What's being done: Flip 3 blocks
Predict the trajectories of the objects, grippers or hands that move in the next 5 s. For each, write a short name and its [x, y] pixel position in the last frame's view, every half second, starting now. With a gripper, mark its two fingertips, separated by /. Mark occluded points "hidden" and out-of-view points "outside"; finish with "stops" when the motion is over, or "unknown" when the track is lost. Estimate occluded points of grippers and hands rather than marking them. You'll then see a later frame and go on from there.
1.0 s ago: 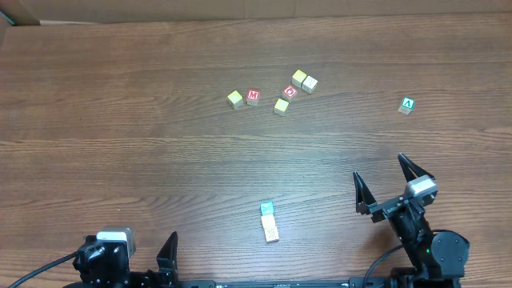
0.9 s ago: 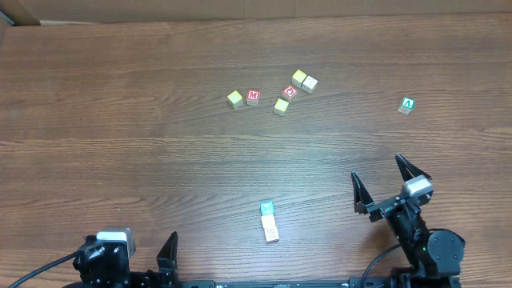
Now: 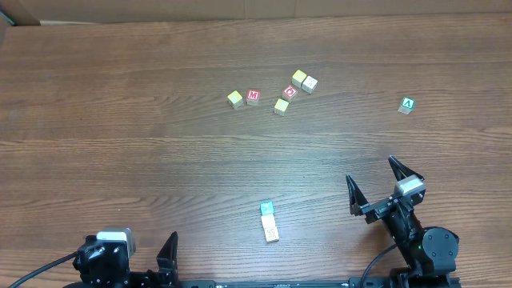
robot's left gripper: [118, 230]/[170, 230] [118, 230]/[170, 230] [117, 230]/[170, 230] [132, 168]/[182, 175] [158, 159]/[201, 168] [159, 167]/[200, 172] stops

